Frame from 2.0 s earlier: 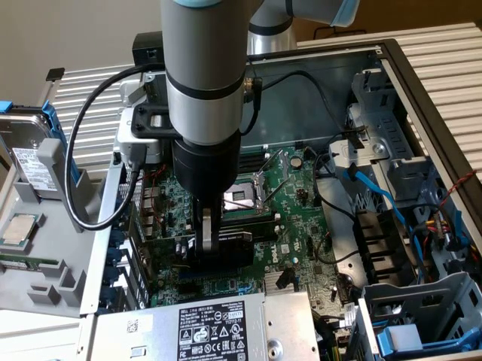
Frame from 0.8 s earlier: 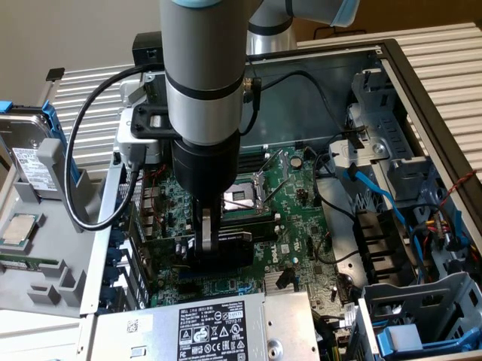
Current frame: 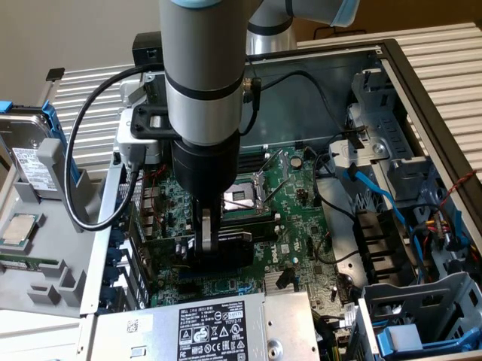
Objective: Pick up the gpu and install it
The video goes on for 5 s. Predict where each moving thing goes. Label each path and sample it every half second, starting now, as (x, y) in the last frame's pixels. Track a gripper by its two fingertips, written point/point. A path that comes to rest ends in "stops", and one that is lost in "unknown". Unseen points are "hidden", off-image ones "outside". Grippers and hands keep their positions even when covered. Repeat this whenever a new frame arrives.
black two-finger gripper: (207, 262)/(206, 250) (207, 263)/(206, 251) (207, 263)/(206, 251) (207, 263)/(206, 251) (206, 264)/(206, 252) (206, 264)/(206, 252) (206, 264)/(206, 252) (206, 264)/(206, 252) (206, 264)/(206, 250) (206, 263)/(206, 243) (205, 263)/(205, 236)

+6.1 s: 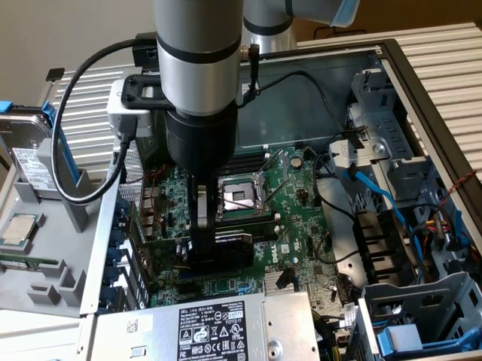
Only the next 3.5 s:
black two-finger gripper: (203, 262)/(204, 220) (203, 260)/(204, 217) (203, 258)/(203, 215) (202, 256)/(203, 213) (202, 253)/(203, 211) (202, 238)/(202, 223) (202, 232)/(202, 229) (202, 232)/(202, 229)

